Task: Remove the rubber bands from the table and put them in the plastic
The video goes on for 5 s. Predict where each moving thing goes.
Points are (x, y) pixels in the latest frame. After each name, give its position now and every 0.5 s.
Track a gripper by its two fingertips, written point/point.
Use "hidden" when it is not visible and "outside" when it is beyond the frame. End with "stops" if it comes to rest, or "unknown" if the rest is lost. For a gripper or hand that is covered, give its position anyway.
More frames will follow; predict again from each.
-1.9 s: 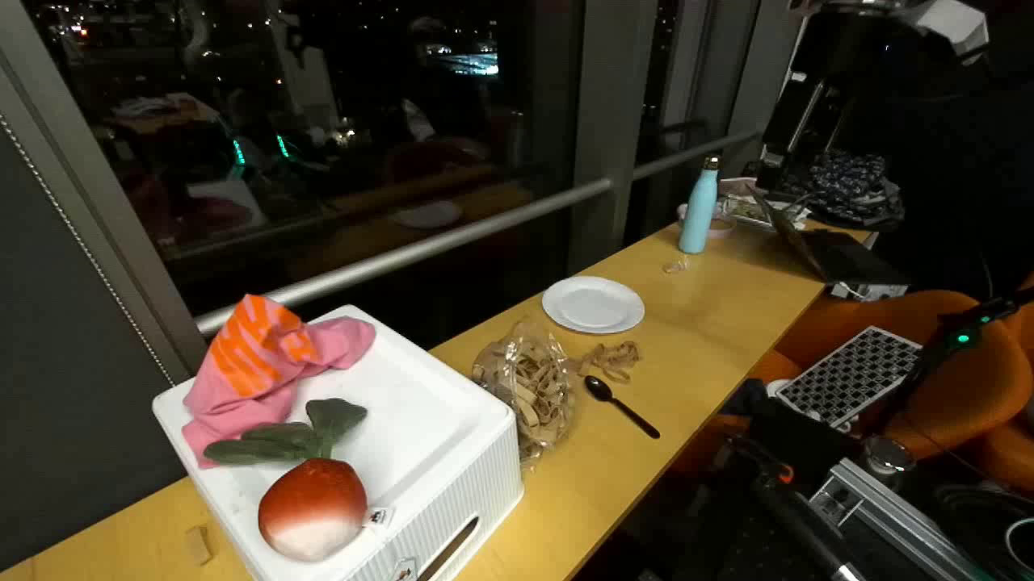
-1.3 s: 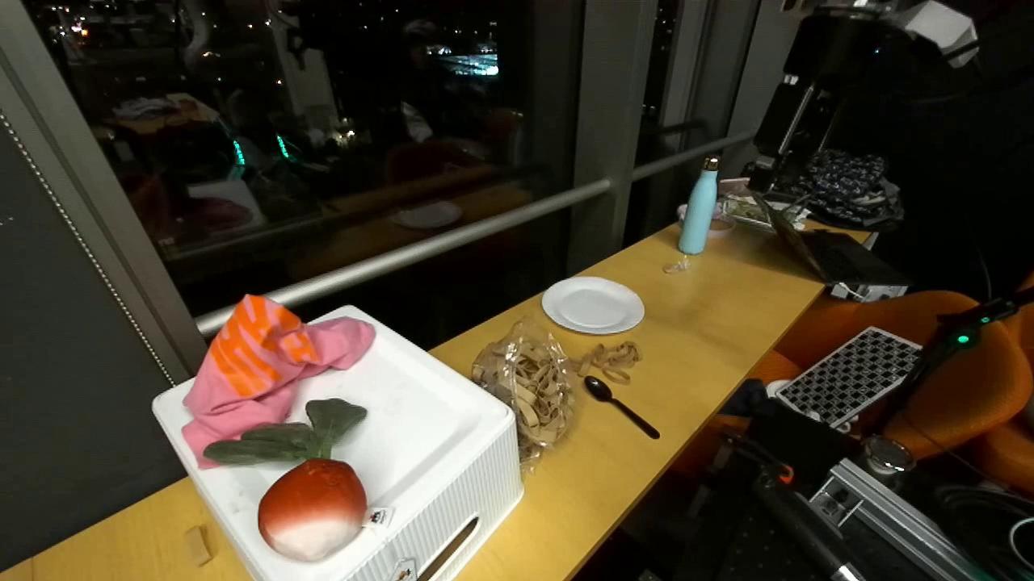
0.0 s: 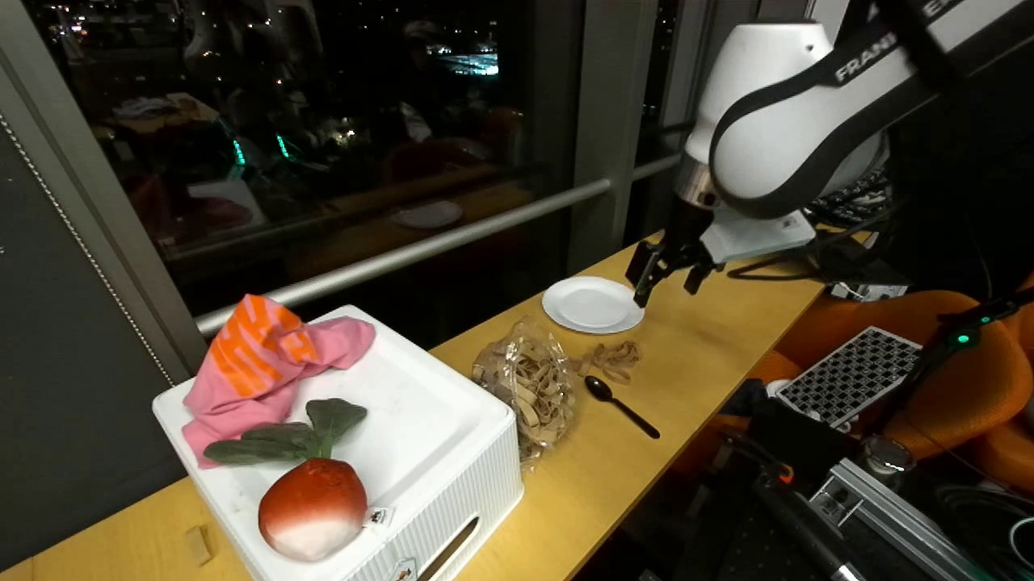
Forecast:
gripper: (690, 289)/(643, 301) (648, 335)/(607, 353) (618, 325)/(579, 343) (635, 336)/(595, 352) (639, 343)/(600, 358) (613, 354)/(574, 368) (626, 346)/(587, 359) (638, 346)/(599, 359) (631, 353)/(607, 361) (619, 356)/(617, 357) (620, 338)/(618, 338)

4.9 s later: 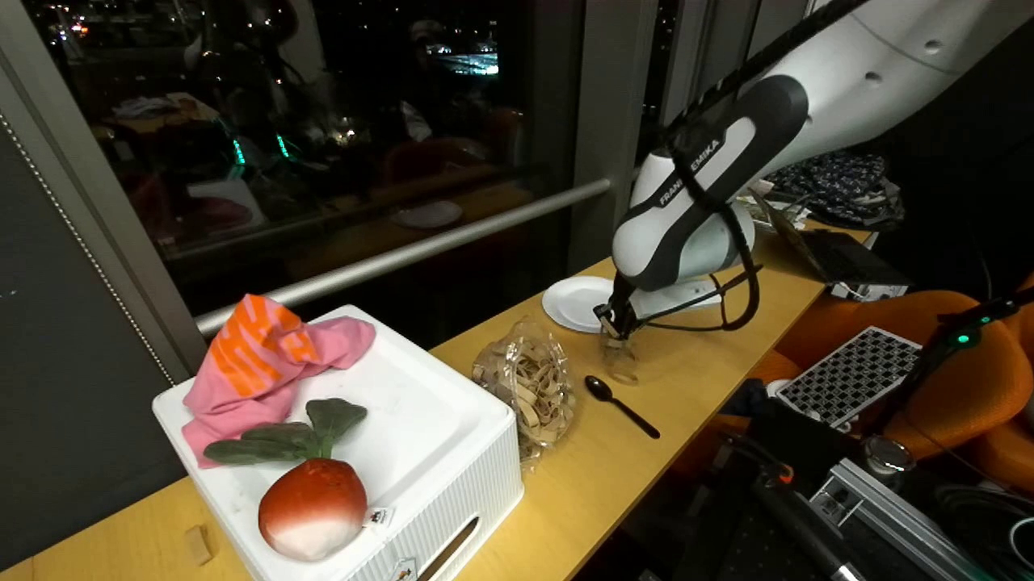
bunch of tan rubber bands: (617, 345) (581, 314) (567, 324) (555, 337) (544, 355) (544, 376) (552, 376) (543, 377) (542, 384) stops
gripper: (621, 344)/(618, 345) (588, 312)/(585, 313) (532, 323)/(529, 324) (548, 335)/(545, 336) (540, 350)/(538, 351) (542, 377)/(540, 378) (561, 366)/(558, 368) (548, 367)/(546, 368) (537, 380)/(535, 382) (540, 380)/(538, 382) (539, 366)/(536, 368)

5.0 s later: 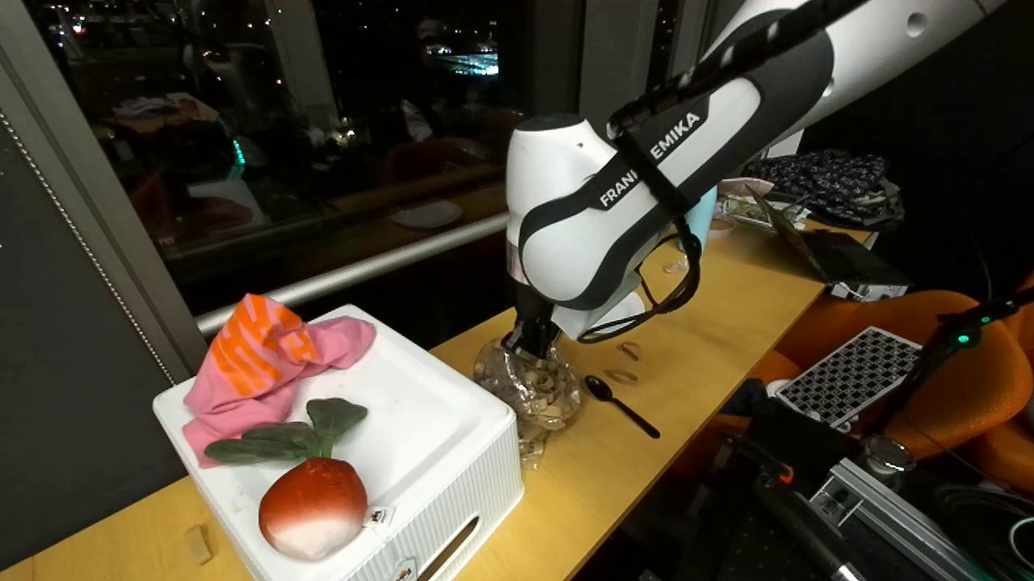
bunch of tan rubber bands: (541, 386) (539, 371) (538, 362) (538, 359) (538, 359) (537, 359) (536, 361) (537, 364) (538, 368) stops
gripper: (539, 366)/(536, 368) (535, 342)/(529, 347) (540, 333)/(512, 354) (553, 313)/(511, 338) (549, 315)/(507, 338) (549, 304)/(506, 327) (539, 313)/(497, 335) (539, 317)/(499, 334) (552, 345)/(514, 365) (550, 370)/(515, 393) (534, 387)/(519, 399)

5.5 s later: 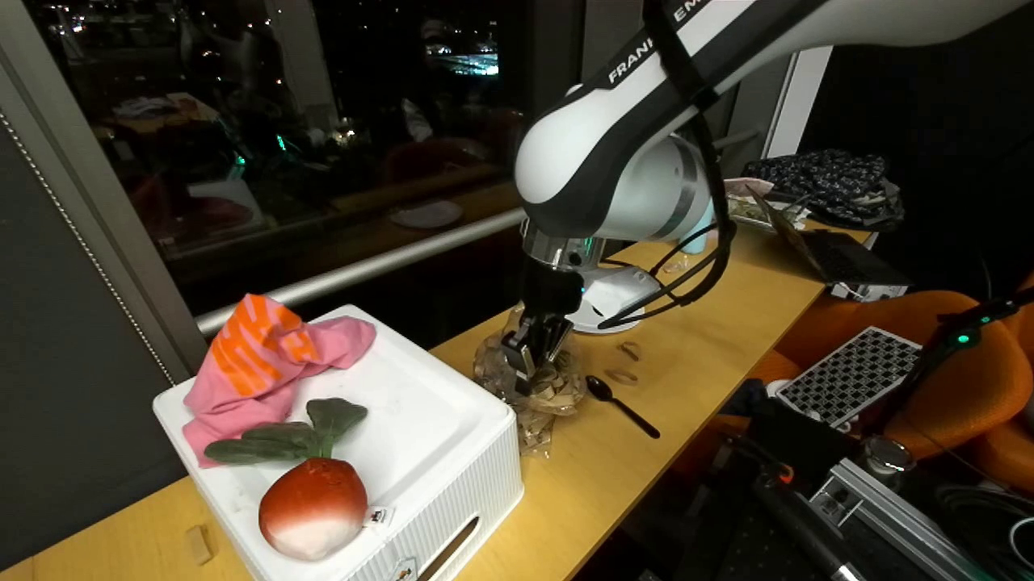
bunch of tan rubber bands: (540, 378) (536, 373) (522, 358) (510, 351) (498, 344) (500, 348) stops
clear plastic bag of rubber bands: (527, 387) (524, 384) (515, 376) (507, 371) (498, 366) stops
gripper: (526, 392)/(525, 392) (518, 381)/(517, 381) (490, 362)/(490, 362) (455, 346)/(455, 346) (440, 330)/(440, 330) (449, 325)/(432, 336) (497, 302)/(460, 325) (578, 270)/(540, 290) (660, 277)/(621, 301) (675, 299)/(633, 324) (643, 329)/(603, 351)

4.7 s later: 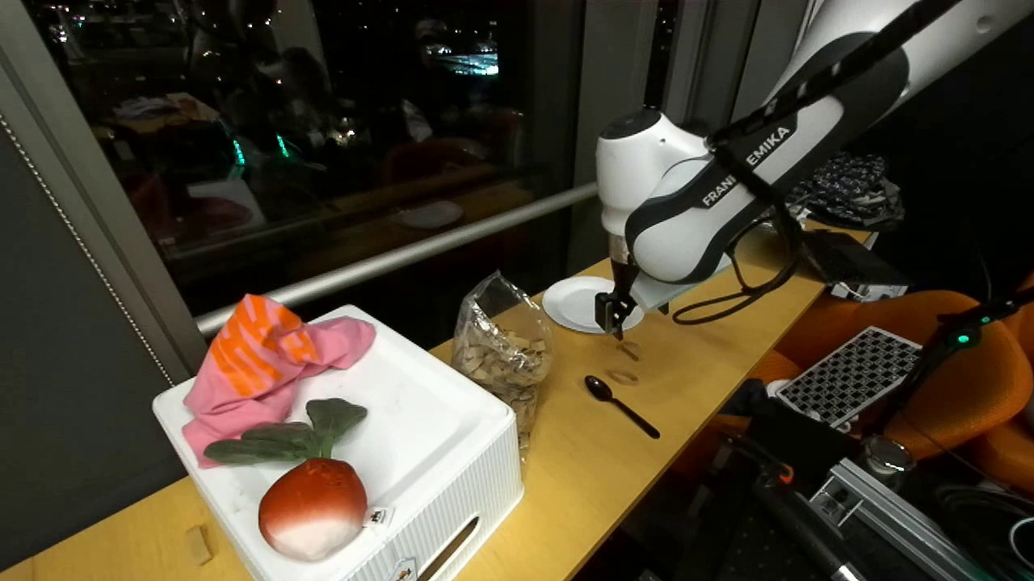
tan rubber band: (622, 376) (622, 376) (622, 376) (622, 376) (621, 376) (617, 377) (610, 377) (591, 373) (585, 365) (617, 348) (628, 352)
black plastic spoon: (619, 405) (619, 405) (619, 405) (620, 403) (623, 395) (622, 394) (619, 393) (606, 395) (596, 397) stops
gripper: (662, 310)/(621, 334) (641, 337)/(601, 358) (655, 359)/(614, 380) (651, 367)/(611, 387) (637, 371)/(611, 383) (622, 374)/(619, 376) (609, 373)/(606, 374) (577, 377)/(575, 378) (580, 365)/(577, 366) (615, 345)/(612, 347) (635, 341)/(628, 345)

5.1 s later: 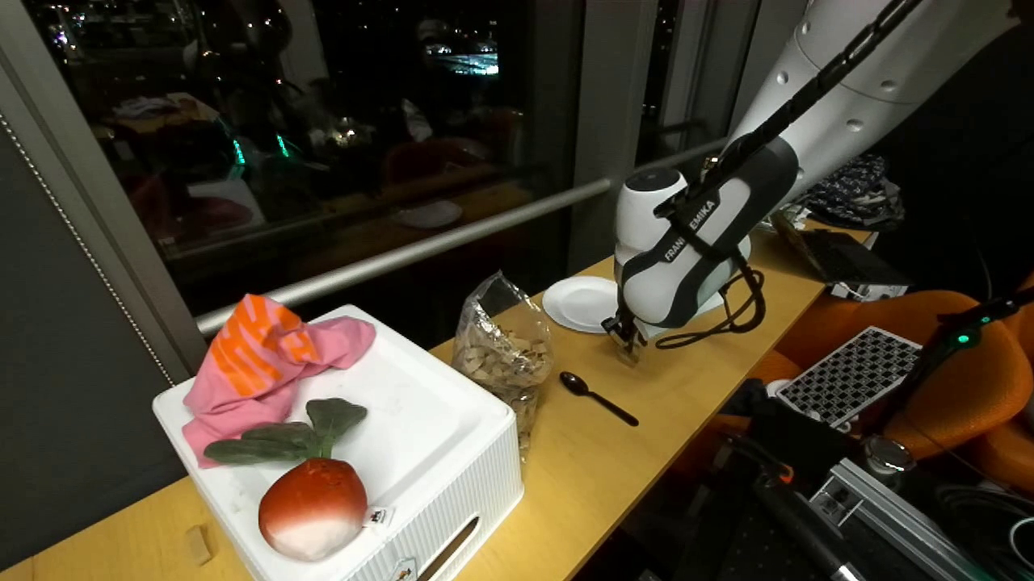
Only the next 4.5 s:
tan rubber band: (630, 353) (631, 357) (635, 357) (633, 353) (620, 341) (584, 285) (515, 295) (505, 310) (504, 325) (502, 339)
tan rubber band: (630, 350) (631, 351) (635, 352) (633, 349) (620, 337) (584, 281) (517, 292) (507, 307) (506, 323) (506, 337)
gripper: (641, 342)/(629, 348) (662, 338)/(629, 355) (651, 350)/(634, 359) (638, 354)/(638, 355) (623, 334)/(622, 335) (588, 275)/(587, 276) (512, 285)/(511, 286) (515, 309)/(513, 309) (510, 319)/(487, 335) (520, 298)/(478, 328)

